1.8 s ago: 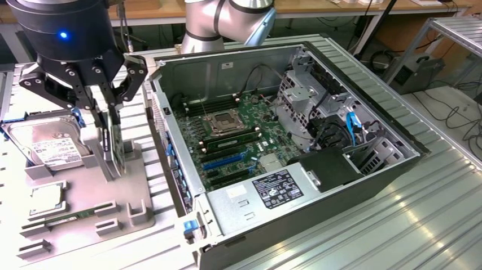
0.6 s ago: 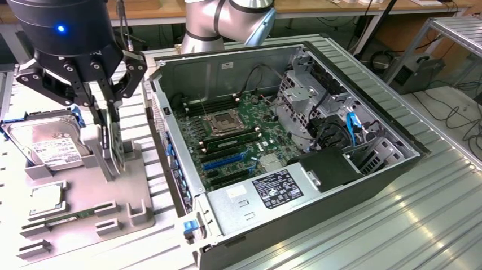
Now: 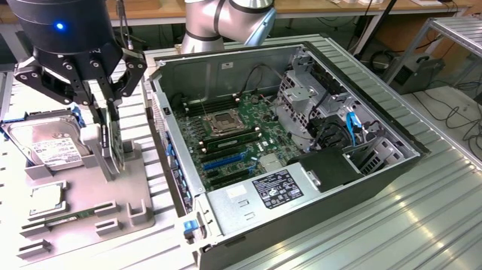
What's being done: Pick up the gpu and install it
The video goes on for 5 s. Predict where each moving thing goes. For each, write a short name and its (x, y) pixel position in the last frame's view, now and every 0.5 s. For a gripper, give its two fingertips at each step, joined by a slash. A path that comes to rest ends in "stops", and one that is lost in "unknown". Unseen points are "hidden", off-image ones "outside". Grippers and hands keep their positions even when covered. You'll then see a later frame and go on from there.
graphics card: (108, 133) (108, 132) (108, 131) (108, 130) (108, 130) (107, 128) (107, 127) (106, 126) (106, 125) stops
gripper: (114, 116)/(101, 118) (114, 116)/(101, 118) (113, 115)/(101, 117) (113, 114)/(100, 116) (113, 113)/(100, 115) (112, 112)/(100, 114) (112, 111)/(99, 113) (112, 110)/(99, 112) (111, 109)/(98, 111) stops

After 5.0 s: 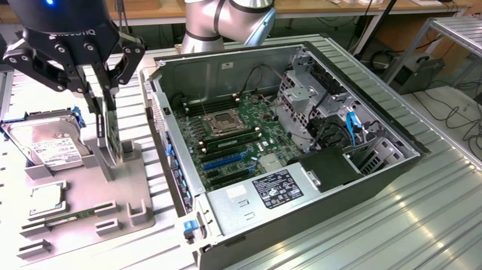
graphics card: (105, 122) (104, 121) (104, 119) (103, 117) (103, 115) (102, 114) (102, 113) (102, 113) (104, 112) (108, 112) (111, 111)
gripper: (110, 106)/(97, 108) (110, 105)/(97, 107) (109, 103)/(96, 105) (109, 101)/(95, 103) (108, 99)/(94, 101) (107, 97)/(94, 99) (107, 96)/(93, 98) (107, 96)/(94, 97) (110, 95)/(96, 97) (113, 95)/(100, 97) (116, 94)/(103, 96)

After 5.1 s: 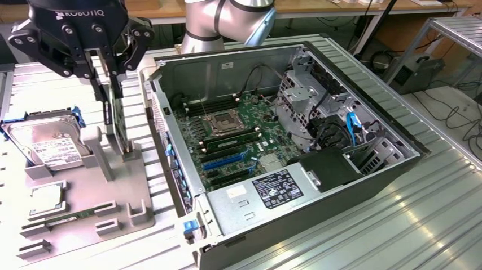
graphics card: (112, 111) (116, 110) (119, 109) (122, 108) (125, 107) (128, 107) (130, 106) (131, 106) (134, 105) (136, 105) (138, 105)
gripper: (117, 94)/(103, 96) (120, 94)/(106, 95) (123, 93)/(110, 95) (127, 92)/(114, 94) (130, 92)/(117, 94) (132, 92)/(119, 93) (134, 91)/(121, 93) (135, 91)/(123, 93) (137, 91)/(125, 92) (140, 90)/(127, 92) (142, 90)/(129, 92)

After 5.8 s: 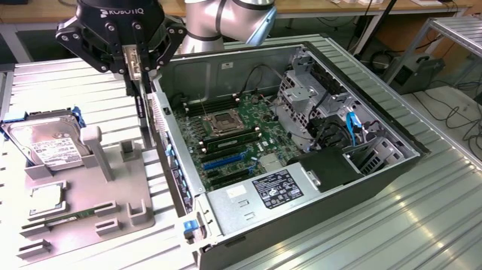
graphics card: (142, 104) (146, 104) (148, 103) (151, 103) (153, 102) (156, 102) (158, 102) (161, 102) (163, 101) (165, 101) (167, 101)
gripper: (146, 89)/(134, 91) (149, 89)/(137, 90) (152, 88)/(140, 90) (155, 88)/(142, 90) (157, 88)/(145, 89) (160, 87)/(148, 89) (163, 87)/(151, 88) (165, 87)/(153, 88) (167, 86)/(156, 88) stops

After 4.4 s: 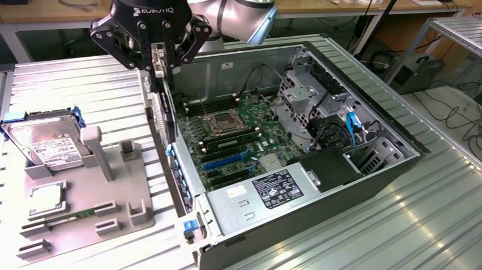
graphics card: (165, 101) (167, 101) (169, 101) (170, 101) (172, 101) (175, 101) (177, 101) (180, 101) (183, 102) (185, 102) (187, 103)
gripper: (169, 86)/(157, 88) (170, 86)/(159, 87) (172, 86)/(160, 87) (173, 86)/(162, 87) (175, 86)/(164, 87) (177, 85)/(166, 87) (180, 85)/(168, 87) (183, 85)/(172, 87) (186, 86)/(175, 87) stops

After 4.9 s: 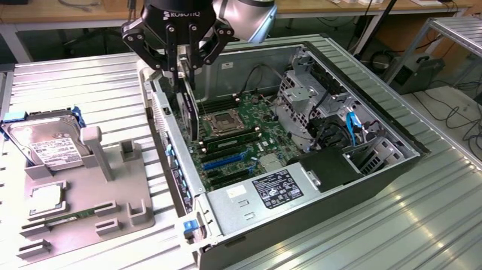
graphics card: (187, 103) (188, 103) (190, 103) (192, 103) (193, 104) (195, 104) (196, 104) (198, 105) (200, 105) stops
gripper: (189, 86)/(178, 88) (191, 87)/(180, 88) (192, 87)/(181, 89) (193, 87)/(183, 89) (195, 87)/(184, 89) (196, 88)/(185, 89) (197, 88)/(187, 90) (199, 88)/(188, 90) (201, 89)/(191, 90) stops

